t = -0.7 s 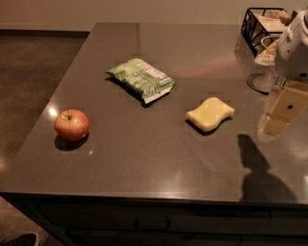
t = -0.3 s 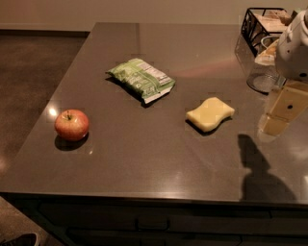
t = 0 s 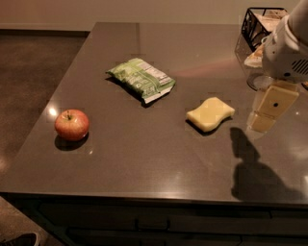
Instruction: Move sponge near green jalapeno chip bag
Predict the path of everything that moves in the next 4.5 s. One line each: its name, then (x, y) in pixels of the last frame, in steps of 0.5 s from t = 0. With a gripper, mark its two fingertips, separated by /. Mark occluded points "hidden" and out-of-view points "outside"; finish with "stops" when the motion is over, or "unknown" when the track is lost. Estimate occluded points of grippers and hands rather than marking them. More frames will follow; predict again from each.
yellow sponge: (210, 114) (210, 114) (210, 114) (210, 114) (210, 114) (207, 111) (195, 100) (182, 89) (170, 85) (171, 86)
robot gripper: (253, 135)/(246, 63) (234, 132)/(229, 68) (225, 132)/(219, 76) (220, 134)/(213, 85) (216, 136)/(207, 94) (210, 127)/(205, 105) (198, 114)/(194, 94) (185, 102)/(181, 83) (172, 98)/(169, 80) (173, 99)/(171, 81)

